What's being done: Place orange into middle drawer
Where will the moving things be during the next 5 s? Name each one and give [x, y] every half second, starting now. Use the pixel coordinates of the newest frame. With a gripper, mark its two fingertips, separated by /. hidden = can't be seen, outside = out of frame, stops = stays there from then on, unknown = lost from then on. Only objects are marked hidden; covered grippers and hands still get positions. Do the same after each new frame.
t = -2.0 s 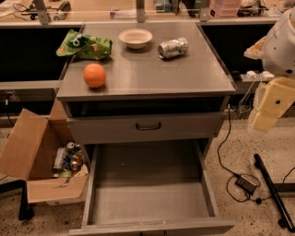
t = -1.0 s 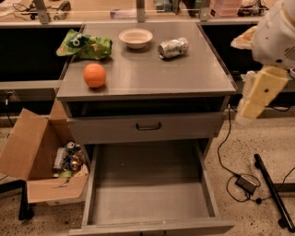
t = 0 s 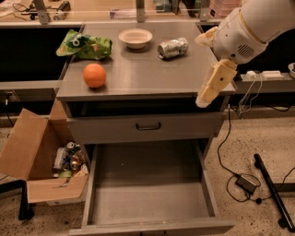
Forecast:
robot gripper: [201, 104]/[195, 40] [195, 101]/[191, 38] [177, 93]/[179, 34] [154, 90]/[159, 37] [131, 86]/[140, 41] [114, 84]/[125, 43] [111, 85]/[123, 45] [102, 88]/[115, 50] [97, 89]/[110, 53] [93, 88]/[105, 57] [92, 85]/[97, 65]

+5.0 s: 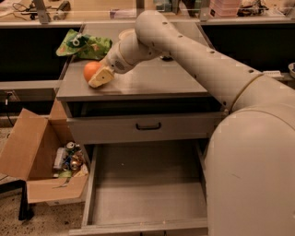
orange: [94, 73] [100, 71] [106, 69] [109, 73] [106, 90] [108, 105] [109, 119] [121, 144] [131, 169] [132, 170] [137, 173]
robot gripper: [92, 85]/[97, 65] [98, 83]/[103, 62] [104, 82]/[109, 59] [108, 87]/[112, 63] [107, 105]/[107, 78] [109, 119]/[109, 92] [112, 133]/[110, 106] [123, 156]/[121, 132] [133, 181]/[132, 159] [133, 182]/[133, 160] [138, 184]/[138, 163]

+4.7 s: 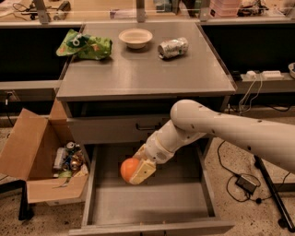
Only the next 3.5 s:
orange: [132, 171] [139, 174] [147, 178] [147, 184] [147, 189] [148, 188] [151, 186] [154, 183]
robot gripper: [134, 182]/[133, 160] [139, 185]/[141, 165] [145, 188]/[148, 170] [146, 194]/[149, 177] [145, 198]/[149, 182] [146, 198]/[150, 181] [145, 200]/[152, 178] [144, 202]/[153, 175]

